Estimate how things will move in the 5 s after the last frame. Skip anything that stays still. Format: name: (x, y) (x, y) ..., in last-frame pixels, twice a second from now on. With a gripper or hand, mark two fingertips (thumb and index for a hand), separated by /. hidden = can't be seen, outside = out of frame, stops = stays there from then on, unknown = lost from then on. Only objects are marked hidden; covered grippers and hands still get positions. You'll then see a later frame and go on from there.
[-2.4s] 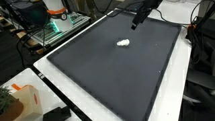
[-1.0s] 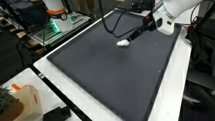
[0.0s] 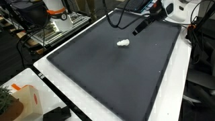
gripper: (134, 35)/(142, 28) (134, 27)/(143, 21) (128, 23)/(137, 18) (129, 24)/(138, 19) (129, 26)/(139, 19) (118, 24)/(128, 17) (117, 25)/(127, 18) (109, 26)/(118, 20) (103, 18)/(112, 12) (103, 18)/(112, 12) (100, 15)/(109, 9)

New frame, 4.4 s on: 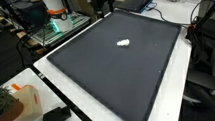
teal measuring cup: hidden hidden (108, 7) (106, 17) (107, 19) (108, 18) (108, 18) (108, 18) (111, 18) (111, 15) (112, 15)
human hand: outside outside (106, 6)/(108, 8) (105, 15)/(107, 18) (105, 16)/(107, 18) (106, 15)/(108, 16) (105, 14)/(107, 16) (106, 14)/(108, 15) (108, 13)/(110, 14) outside outside
gripper: (103, 18)/(112, 12) (101, 16)/(109, 10) (102, 14)/(110, 8) (102, 11)/(111, 4) (103, 9)/(111, 3) (105, 7)/(111, 3) (104, 7)/(111, 3) (105, 6)/(111, 3) (106, 6)/(111, 2) (107, 4)/(111, 0) (107, 2)/outside

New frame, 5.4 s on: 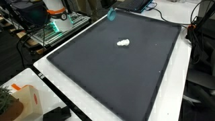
teal measuring cup: (112, 14) (112, 15) (114, 15) (116, 17) (119, 19) (121, 22) (122, 28) (122, 33) (123, 36) (123, 38) (123, 38)
gripper: (107, 2)/outside (107, 1)/outside (110, 1)/outside (111, 1)/outside (117, 4)/(120, 1) (121, 7)/(125, 4) (120, 17)/(124, 13) (121, 20)/(125, 17) (123, 25)/(127, 21) (125, 27)/(129, 23) (126, 29)/(130, 25)

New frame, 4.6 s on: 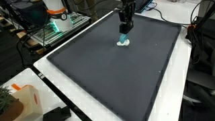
teal measuring cup: (123, 38) (123, 39) (123, 39) (123, 40) (121, 36) (120, 22) (116, 11) (111, 7) (107, 7) hidden hidden
gripper: (126, 27)/(129, 24) (126, 29)/(130, 25) (127, 31)/(131, 27) (129, 34)/(133, 31) (126, 30)/(130, 26) (124, 12)/(128, 8) outside outside outside outside (96, 1)/outside

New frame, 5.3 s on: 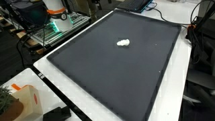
gripper: (101, 10)/(110, 4) (104, 10)/(112, 3) (115, 19)/(123, 11) (114, 36)/(121, 28) (114, 40)/(121, 32) (117, 36)/(123, 29) (118, 34)/(124, 27) (118, 31)/(124, 24) (120, 29)/(127, 22) (121, 30)/(128, 22) (123, 29)/(130, 22)

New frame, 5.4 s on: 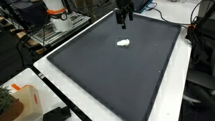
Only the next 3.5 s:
gripper: (125, 28)/(131, 21) (126, 28)/(132, 21) (127, 27)/(134, 20) (129, 26)/(136, 19) (128, 29)/(135, 22) (130, 29)/(137, 22) (130, 32)/(138, 25) (131, 36)/(139, 29)

